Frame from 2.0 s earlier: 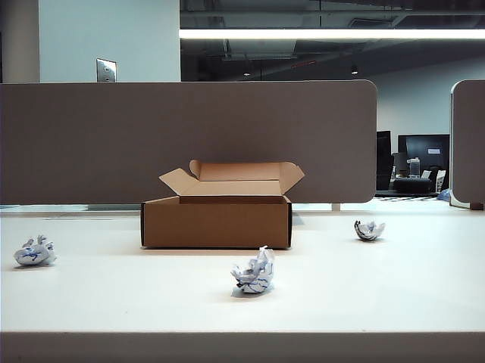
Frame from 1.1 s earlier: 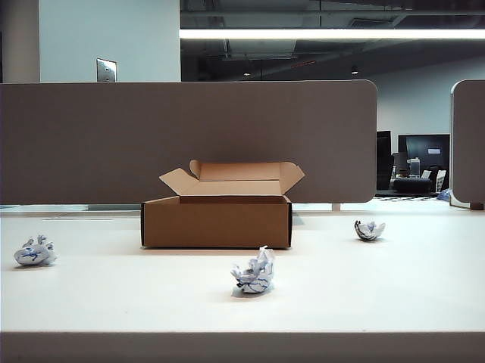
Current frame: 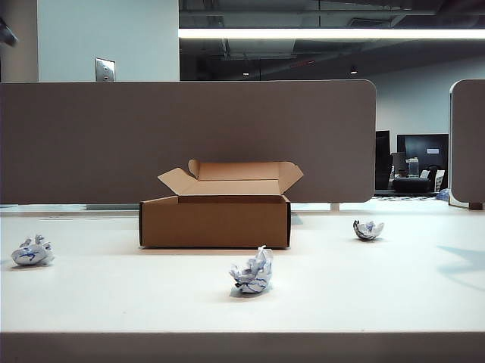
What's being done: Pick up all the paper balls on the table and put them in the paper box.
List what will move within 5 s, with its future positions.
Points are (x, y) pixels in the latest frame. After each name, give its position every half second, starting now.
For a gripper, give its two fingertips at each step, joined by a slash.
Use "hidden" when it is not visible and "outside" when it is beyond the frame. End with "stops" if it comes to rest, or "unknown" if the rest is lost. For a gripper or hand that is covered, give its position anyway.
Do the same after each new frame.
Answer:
crumpled paper ball with blue ink: (35, 252) (35, 252) (35, 252) (35, 252) (33, 253) (34, 253) (37, 256) (38, 256) (82, 196) (158, 142) (179, 191)
crumpled paper ball with black ink: (370, 231) (370, 231) (370, 231) (370, 231) (370, 231) (370, 231) (370, 231) (371, 230) (362, 226) (291, 154) (266, 157)
robot's left gripper: (4, 41)/(7, 41) (36, 154)/(57, 155) (33, 233)/(66, 235) (34, 251)/(68, 251) (26, 260)/(61, 259) (36, 263)/(66, 261) (43, 266)/(55, 264) (46, 265)/(54, 264) (84, 201)/(89, 200) (177, 98)/(180, 95) (180, 160)/(197, 150)
robot's right gripper: (441, 13)/(441, 13) (373, 120)/(397, 125) (356, 164)/(390, 169) (357, 165)/(392, 169) (359, 189)/(395, 194) (360, 193)/(397, 198) (357, 213)/(395, 221) (357, 231)/(384, 238) (359, 229)/(364, 230) (287, 123)/(290, 126) (251, 158)/(277, 169)

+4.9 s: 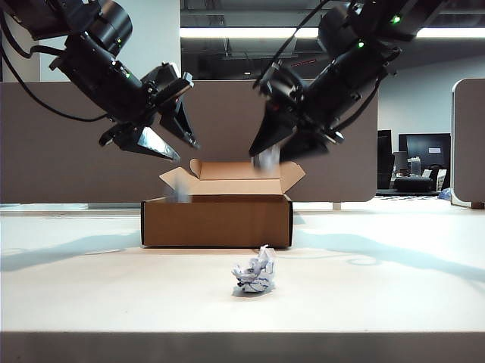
crumpled paper ball with blue ink: (254, 273) (254, 273) (254, 273) (254, 273) (254, 273) (235, 269) (235, 268) (233, 269) (211, 180) hidden hidden
robot's left gripper: (179, 158)/(199, 147) (191, 153)/(206, 140) (127, 109)/(144, 99) (49, 63)/(66, 47) outside/(8, 13) outside/(2, 8) outside/(2, 8) outside/(2, 8) (11, 9)/outside outside outside
robot's right gripper: (253, 155)/(270, 162) (254, 155)/(280, 168) (249, 115)/(283, 125) (265, 234)/(314, 228) (231, 266)/(288, 268) (237, 290)/(257, 290) (206, 279)/(261, 281) (222, 267)/(242, 268) (205, 191)/(214, 192) (245, 142)/(259, 144) (241, 142)/(271, 145)

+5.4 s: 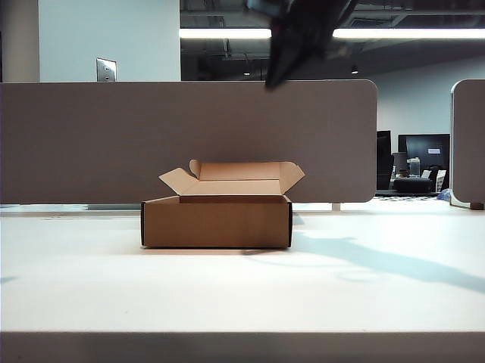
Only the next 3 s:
robot's right gripper: (266, 96)/(270, 97) outside outside outside outside outside outside

